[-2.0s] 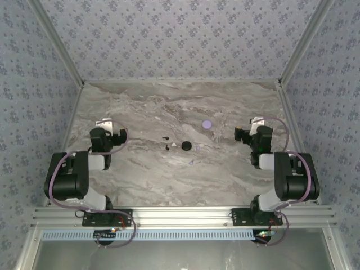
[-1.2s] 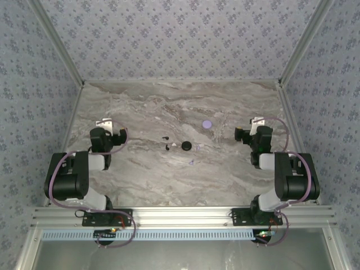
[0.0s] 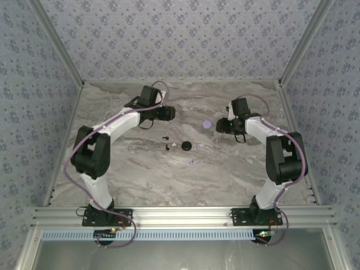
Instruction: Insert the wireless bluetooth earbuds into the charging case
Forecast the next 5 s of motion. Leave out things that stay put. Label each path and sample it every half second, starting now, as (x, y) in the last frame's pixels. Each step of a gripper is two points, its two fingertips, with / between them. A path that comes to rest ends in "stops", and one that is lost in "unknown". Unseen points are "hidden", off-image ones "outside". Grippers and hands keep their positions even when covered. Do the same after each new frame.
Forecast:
purple charging case: (207, 124) (207, 124) (202, 124) (191, 123) (187, 123) stops
robot's left gripper: (162, 113)/(172, 114) (175, 119)/(183, 120) (174, 124)/(181, 125) (173, 127)/(179, 127) (171, 121)/(176, 120) (177, 118)/(179, 118) (180, 122)/(181, 122) (179, 127)/(180, 127) (178, 131)/(179, 131) (172, 121)/(176, 120) (176, 123)/(180, 121)
robot's right gripper: (219, 128)/(228, 129) (215, 124)/(220, 125) (207, 122)/(212, 123) (194, 121)/(198, 121) (196, 123)/(200, 124) (193, 126)/(196, 126) (192, 126)/(194, 126) (191, 124)/(194, 124) (193, 122)/(196, 123) (193, 124)/(197, 125) (188, 122)/(192, 123)

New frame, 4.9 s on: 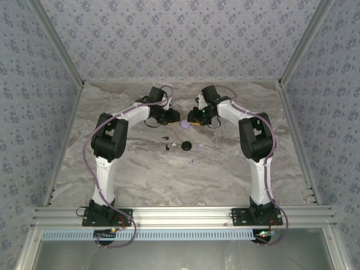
purple charging case: (186, 124) (186, 124) (186, 124) (186, 124) (186, 124) (185, 121) (185, 117) (184, 114) (185, 113) (186, 115) (187, 115)
robot's left gripper: (175, 122)/(180, 121) (177, 124)/(181, 123) (179, 124)/(183, 123) (181, 124)/(185, 122) (183, 123)/(186, 121) (184, 124)/(186, 123) (179, 115)/(181, 114) (179, 110)/(180, 111) (183, 112)/(184, 113) (185, 114)/(186, 115) (186, 115)/(188, 117)
robot's right gripper: (188, 121)/(193, 122) (188, 122)/(192, 124) (189, 123)/(192, 125) (189, 123)/(192, 125) (190, 123)/(192, 124) (191, 124)/(194, 125) (201, 114)/(208, 116) (196, 114)/(201, 113) (190, 115)/(192, 112) stops

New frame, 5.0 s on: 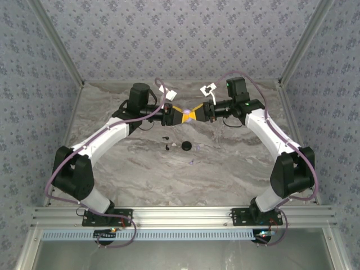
purple charging case: (187, 115) (187, 114) (187, 112) (187, 111) (187, 111) (189, 112) (190, 114) (189, 117) (180, 122) (174, 128) (173, 130)
robot's left gripper: (186, 115)/(188, 117) (185, 113)/(188, 116) (185, 113)/(188, 115) (187, 113)/(188, 114) (186, 112)/(187, 113) (189, 114)/(189, 116) (189, 117)/(190, 119) (188, 118)/(189, 120) (178, 125)/(180, 127) (172, 132)/(174, 134) (171, 133)/(173, 135)
robot's right gripper: (190, 115)/(190, 114) (190, 113)/(190, 112) (190, 111)/(191, 110) (190, 111)/(191, 109) (193, 111)/(196, 108) (193, 116)/(197, 112) (194, 113)/(199, 110) (198, 108)/(205, 105) (204, 121)/(213, 120) (197, 146)/(205, 145) (197, 150)/(204, 149)

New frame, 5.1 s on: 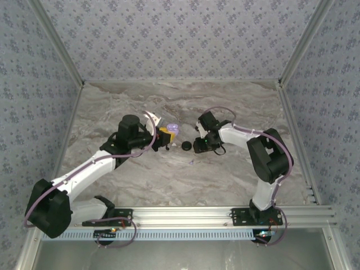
robot's right gripper: (197, 150)/(203, 149) (198, 149)/(203, 147) (202, 143)/(207, 141) (203, 140)/(209, 138) (204, 144)/(205, 144) (206, 145)/(207, 145) (209, 140)/(210, 139) (206, 136)/(210, 136) stops

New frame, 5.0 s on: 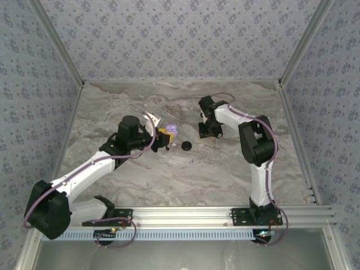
purple charging case: (172, 130) (171, 130) (171, 130) (171, 130) (171, 130) (171, 130) (171, 130) (173, 127) (174, 124) (178, 125) (182, 123)
purple earbud: hidden hidden hidden (214, 140) (214, 140) (214, 141) (217, 140) (210, 137) hidden hidden (189, 109)
robot's left gripper: (170, 134)/(172, 135) (170, 134)/(172, 136) (170, 134)/(172, 135) (170, 134)/(172, 135) (170, 134)/(172, 135) (170, 134)/(172, 135) (170, 134)/(172, 135) (172, 130)/(174, 131) (174, 128)/(176, 129) (177, 128)/(179, 129) (182, 125)/(184, 126)
robot's right gripper: (204, 137)/(209, 137) (205, 137)/(209, 137) (207, 137)/(210, 137) (212, 137)/(217, 137) (212, 137)/(218, 137) (213, 138)/(218, 137) (214, 137)/(217, 137) (208, 132)/(211, 133) (203, 125)/(206, 125) (197, 116)/(200, 116) (188, 108)/(191, 108)

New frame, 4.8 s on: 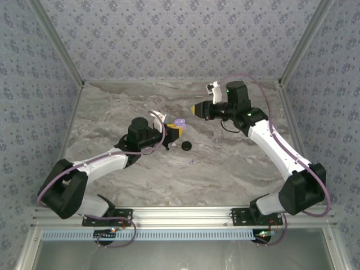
purple charging case: (181, 125) (184, 121) (187, 117) stops
purple earbud: (191, 109) (187, 110) (184, 111) (184, 111) (183, 112) (184, 114) (184, 116) (186, 116) (187, 117) stops
robot's left gripper: (179, 128)/(181, 129) (186, 122)/(188, 123) (187, 119)/(189, 121) (188, 120)/(189, 121) (187, 119)/(189, 120) (187, 119)/(189, 120) (187, 119)/(189, 121) (187, 119)/(189, 121) (187, 120)/(189, 121) (188, 122)/(190, 124) (188, 123)/(190, 125)
robot's right gripper: (192, 109)/(195, 109) (185, 109)/(188, 108) (185, 108)/(187, 107) (185, 108)/(187, 107) (185, 109)/(187, 108) (185, 110)/(187, 109) (185, 112)/(188, 110) (186, 112)/(188, 110) (187, 113)/(190, 112) stops

